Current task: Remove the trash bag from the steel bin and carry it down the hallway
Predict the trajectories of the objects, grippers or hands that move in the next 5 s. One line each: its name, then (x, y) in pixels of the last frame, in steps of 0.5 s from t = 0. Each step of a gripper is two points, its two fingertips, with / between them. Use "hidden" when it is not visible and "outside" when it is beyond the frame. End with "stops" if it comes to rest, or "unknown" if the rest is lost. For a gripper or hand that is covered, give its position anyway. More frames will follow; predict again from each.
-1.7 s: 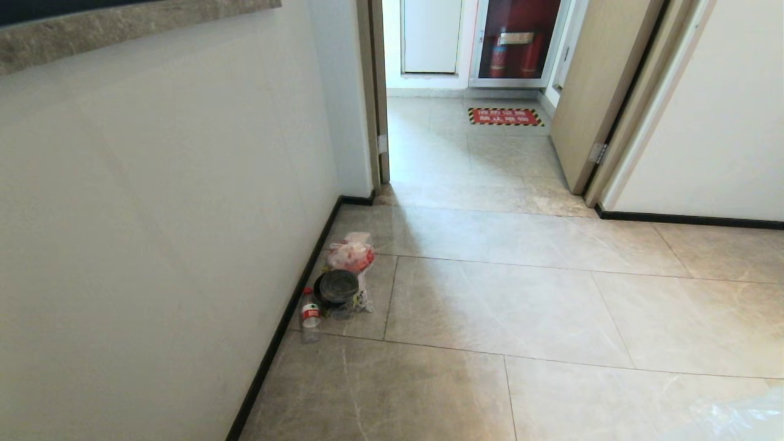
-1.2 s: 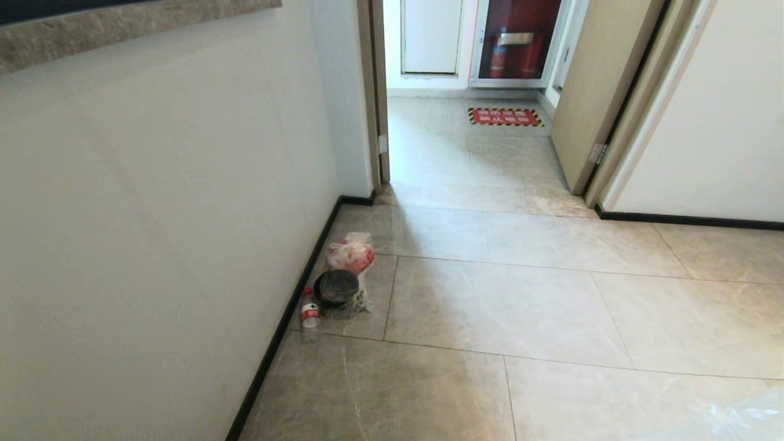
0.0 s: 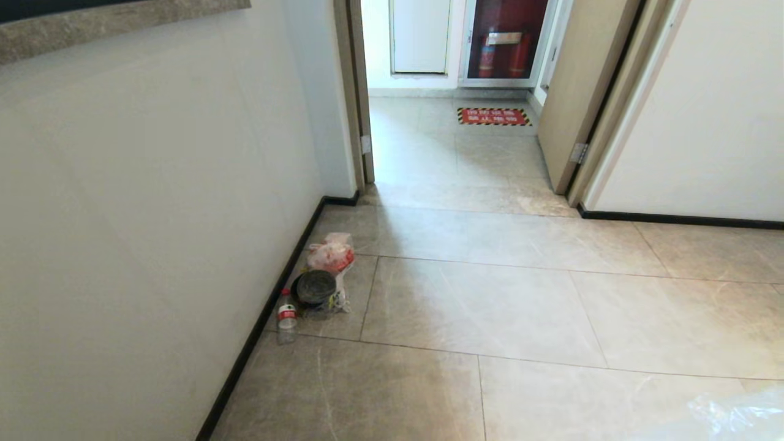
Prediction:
translucent white trash bag: (731, 424) (731, 424) (727, 424) (735, 423) (727, 423) (716, 423) (710, 423) (721, 423) (732, 424) stops

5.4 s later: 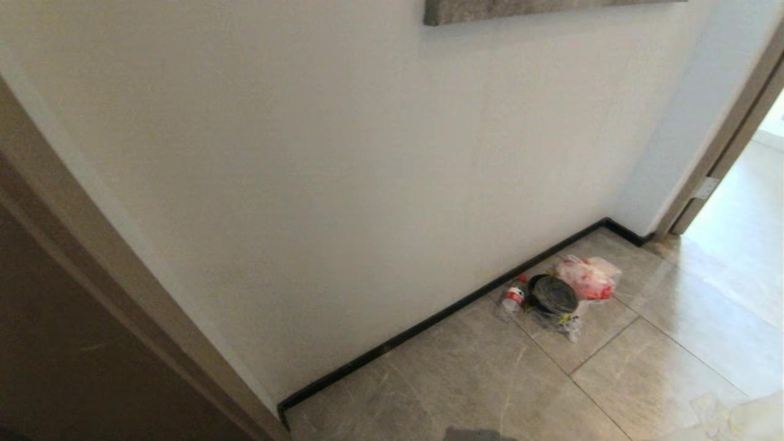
translucent white trash bag: (733, 424) (736, 424) (715, 424) (732, 424) (731, 423) (730, 423) (715, 423) (695, 421) (688, 420) (688, 419) (684, 412)

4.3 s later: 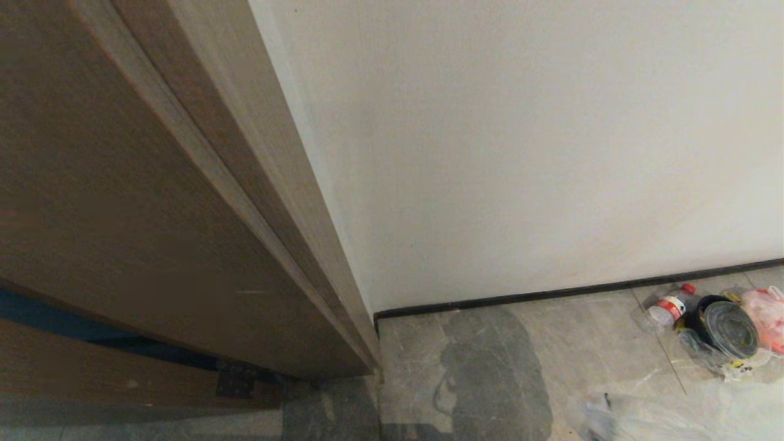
translucent white trash bag: (688, 419) (688, 419) (661, 378) (614, 356) (582, 365) (568, 373) (563, 370) (557, 368) (518, 364) stops
robot's right gripper: outside outside (737, 343)/(739, 342) (640, 329)/(641, 329) (601, 348)/(620, 337) (594, 362)/(630, 340) (596, 353)/(641, 327) (584, 344)/(629, 313) (586, 360)/(632, 326) (598, 362)/(642, 332) (671, 361)/(675, 360)

